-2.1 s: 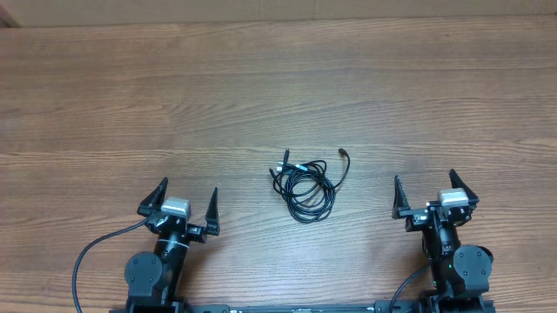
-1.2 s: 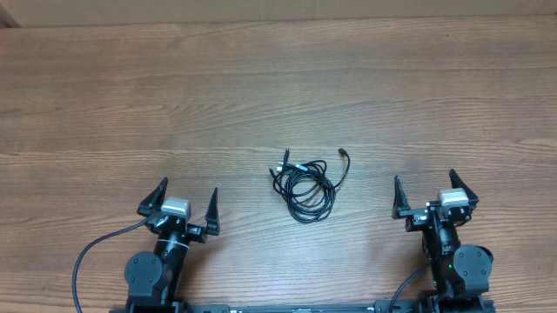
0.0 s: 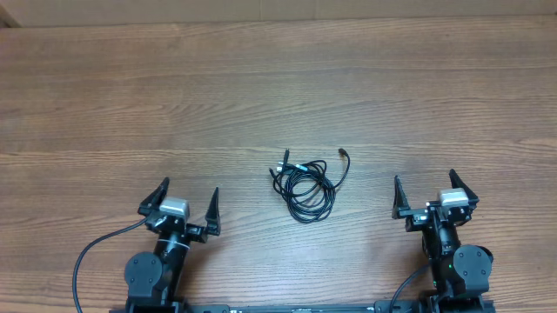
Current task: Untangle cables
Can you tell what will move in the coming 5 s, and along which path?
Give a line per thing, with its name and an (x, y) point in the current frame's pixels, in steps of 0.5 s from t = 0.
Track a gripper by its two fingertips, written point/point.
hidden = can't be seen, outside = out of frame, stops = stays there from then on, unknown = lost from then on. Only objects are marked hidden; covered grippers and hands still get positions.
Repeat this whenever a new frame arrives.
robot's left gripper: (171, 179)/(216, 188) (186, 172)/(229, 194) (195, 154)/(238, 180) (218, 142)/(252, 156) (209, 171)/(247, 169) (199, 175)/(239, 164) (203, 184)/(239, 171) stops
robot's right gripper: (404, 178)/(454, 173) (401, 177)/(452, 171) (361, 216)/(399, 176) (405, 202)/(458, 179) (380, 187)/(417, 176) (358, 168)/(396, 175) (332, 173)/(352, 180) (328, 176)/(346, 183) (328, 174)/(338, 178) stops

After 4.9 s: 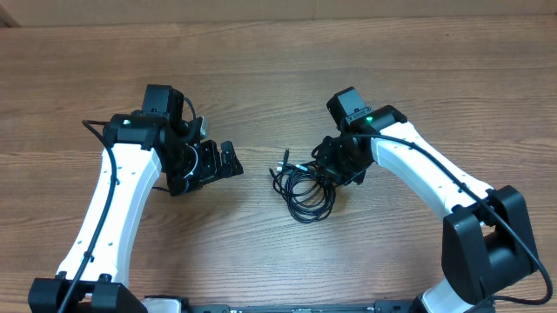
black USB cable: (313, 184) (313, 184) (313, 184) (313, 181) (311, 157) (293, 95) (316, 83) (345, 85) (374, 87) (336, 81) (319, 75)
black cable with silver plugs: (305, 190) (305, 190) (305, 190) (306, 188) (302, 177) (280, 147) (283, 143) (301, 149) (320, 155) (308, 137) (300, 127)
thin black cable: (303, 190) (303, 190) (303, 190) (302, 189) (297, 182) (274, 169) (273, 167) (284, 168) (296, 169) (294, 164) (292, 162)
robot's left gripper: (203, 185)/(241, 170) (203, 185)/(241, 170) (203, 185)/(241, 170) (203, 185)/(241, 170) (214, 185)/(250, 170) (238, 190)/(272, 180) (233, 187)/(270, 175) (231, 185)/(269, 174) (231, 184)/(269, 172) (231, 184)/(269, 172) (260, 167)/(286, 160)
robot's right gripper: (326, 176)/(334, 179) (320, 178)/(329, 181) (324, 177)/(328, 179) (326, 177)/(326, 177) (311, 118)/(311, 118) (300, 52)/(300, 52) outside outside outside outside outside

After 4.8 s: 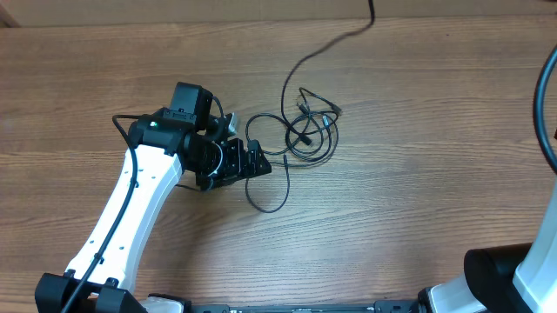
black USB cable: (315, 74) (324, 76) (331, 79) (331, 80) (334, 80) (336, 80) (338, 78) (331, 80) (315, 87) (331, 78) (335, 79)
robot's left gripper: (235, 179)/(270, 169) (293, 143)/(300, 139) (304, 116)/(308, 84) (337, 100)/(338, 66) (346, 87)/(346, 64) (356, 96)/(356, 66) (359, 90)/(359, 63) (358, 81)/(358, 67) (356, 72)/(356, 72) (323, 93)/(324, 55) (321, 70)/(332, 62)

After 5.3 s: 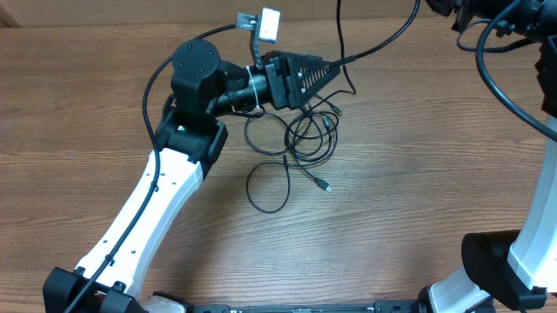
black USB cable: (338, 80) (334, 83) (339, 86) (341, 80) (289, 80) (223, 65) (147, 63) (112, 91) (104, 101) (119, 96) (120, 96)
robot's left gripper: (323, 62)/(339, 69) (342, 63)/(347, 66) (348, 61)/(348, 61) (337, 16)/(337, 16) outside outside outside outside (85, 53)/(86, 53) (115, 114)/(139, 103) (123, 163)/(160, 144)
robot's right gripper: outside outside outside outside/(468, 20) (452, 15)/(476, 56) (440, 27)/(462, 51) (401, 39)/(428, 57) (369, 53)/(400, 64) stops

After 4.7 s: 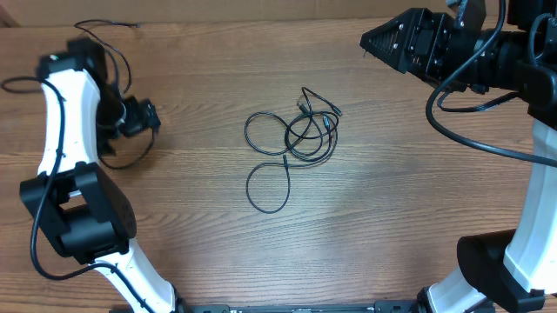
black USB cable: (120, 96) (120, 96) (122, 92) (130, 70) (124, 57) (113, 69) (109, 73) (107, 72) (109, 62) (113, 51) (115, 51)
robot's left gripper: (118, 154)/(157, 133) (132, 155)/(159, 146) (153, 143)/(153, 143) (134, 32)/(134, 32) (90, 17)/(90, 17) (73, 73)/(105, 49) (89, 95)/(124, 71) (100, 138)/(128, 116) (101, 124)/(115, 111) (110, 70)/(111, 70) (81, 73)/(110, 49)
robot's right gripper: (371, 53)/(403, 64) (370, 52)/(404, 64) (370, 52)/(404, 64) (370, 52)/(404, 64) (355, 60)/(388, 69) (342, 67)/(377, 74) stops

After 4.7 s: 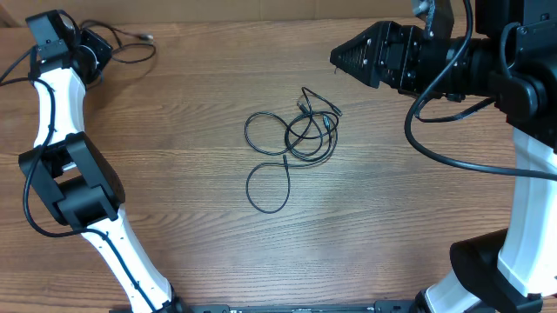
black USB cable: (115, 47) (115, 53) (116, 59) stops
black cable with silver plugs: (299, 128) (299, 128) (299, 128) (299, 128) (299, 128) (299, 128) (297, 130) (298, 130) (307, 124) (312, 114) (312, 105)
robot's left gripper: (103, 51)/(104, 49) (80, 83)/(112, 62) (94, 48)/(127, 25) (227, 110)/(270, 108) (314, 131)/(346, 146) (311, 127)/(335, 145) (314, 129)/(328, 140) (316, 139)/(316, 139) (343, 102)/(343, 102) (357, 28)/(357, 28) (339, 68)/(339, 68)
robot's right gripper: (342, 67)/(378, 74) (342, 67)/(379, 74) (371, 51)/(422, 63) (465, 48)/(517, 73) (434, 94)/(479, 119) (463, 92)/(505, 123) stops

